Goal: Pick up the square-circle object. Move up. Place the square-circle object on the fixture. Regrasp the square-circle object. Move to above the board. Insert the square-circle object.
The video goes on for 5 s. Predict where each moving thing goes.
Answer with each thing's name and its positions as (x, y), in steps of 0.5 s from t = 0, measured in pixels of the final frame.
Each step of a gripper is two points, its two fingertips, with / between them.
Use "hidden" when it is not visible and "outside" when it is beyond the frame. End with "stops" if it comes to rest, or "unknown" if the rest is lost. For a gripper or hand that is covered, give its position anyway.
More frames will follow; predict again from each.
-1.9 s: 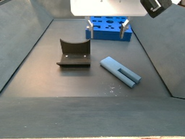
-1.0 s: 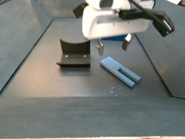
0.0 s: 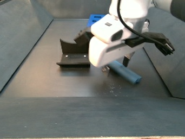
light blue square-circle peg: (121, 70) (120, 71) (119, 71) (118, 69) (119, 64) (121, 58) (123, 53) (123, 38) (123, 23) (116, 14) (102, 11)
gripper: (108, 76)/(124, 67) (111, 79)/(125, 69) (115, 76)/(121, 72) (114, 74)/(121, 70) (115, 73)/(122, 69) (116, 66)/(123, 61) (118, 55)/(125, 51) (121, 41)/(129, 37) (118, 24)/(128, 22) (105, 16)/(118, 16) (92, 14)/(106, 15)

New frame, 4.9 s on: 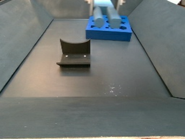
light blue square-circle peg: (105, 11) (91, 10) (79, 10) (77, 15) (75, 22) (75, 36) (75, 44) stops
gripper: (95, 14)/(109, 15) (83, 14)/(96, 15) (73, 13)/(84, 14) (68, 12)/(79, 13) (70, 26)/(80, 26) (70, 43)/(79, 43) (70, 47)/(79, 47) (62, 41)/(83, 41) (60, 26)/(83, 25) (65, 23)/(89, 22) (76, 23)/(100, 22)

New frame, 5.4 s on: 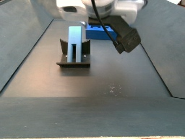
gripper: (89, 28)/(110, 30) (95, 28)/(113, 32) (96, 30)/(111, 34) (98, 32)/(108, 34) (100, 33)/(105, 30) (103, 35)/(104, 30) (103, 35)/(105, 29) (99, 35)/(101, 29) (92, 35)/(94, 29) (87, 35)/(88, 29) (84, 35)/(83, 29)

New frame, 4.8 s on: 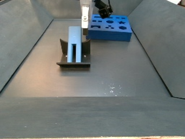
light blue square-circle peg: (75, 44) (75, 44) (75, 44) (75, 44) (75, 44) (74, 43) (61, 28) (55, 8) (83, 1) hidden hidden
gripper: (85, 35)/(85, 29) (82, 35)/(81, 29) (80, 35)/(78, 29) (77, 35)/(76, 29) (77, 35)/(74, 29) (75, 34)/(73, 30) (62, 17)/(60, 12) outside outside outside outside

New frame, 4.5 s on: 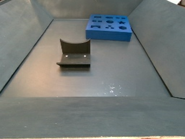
light blue square-circle peg: hidden hidden hidden hidden hidden (101, 0) (105, 1) (109, 1) (113, 1) (116, 2) (119, 2)

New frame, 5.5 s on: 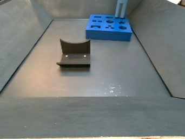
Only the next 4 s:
light blue square-circle peg: (122, 3) (122, 3) (121, 4) (122, 4) (123, 4) (123, 5) (123, 7) (124, 9) (123, 10)
gripper: outside outside outside outside outside outside outside outside/(124, 1) (124, 1)/(124, 3)

